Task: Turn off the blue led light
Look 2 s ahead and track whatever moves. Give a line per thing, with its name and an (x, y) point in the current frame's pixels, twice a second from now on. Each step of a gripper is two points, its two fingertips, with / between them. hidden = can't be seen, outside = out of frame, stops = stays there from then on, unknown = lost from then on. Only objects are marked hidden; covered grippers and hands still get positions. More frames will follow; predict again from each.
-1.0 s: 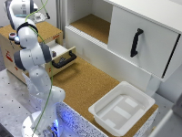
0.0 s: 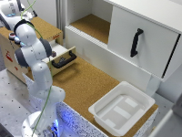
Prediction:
gripper: (20, 25)/(14, 27) (17, 28)/(17, 28) (18, 31)/(18, 31) (19, 32)/(19, 32) (20, 27)/(20, 27)

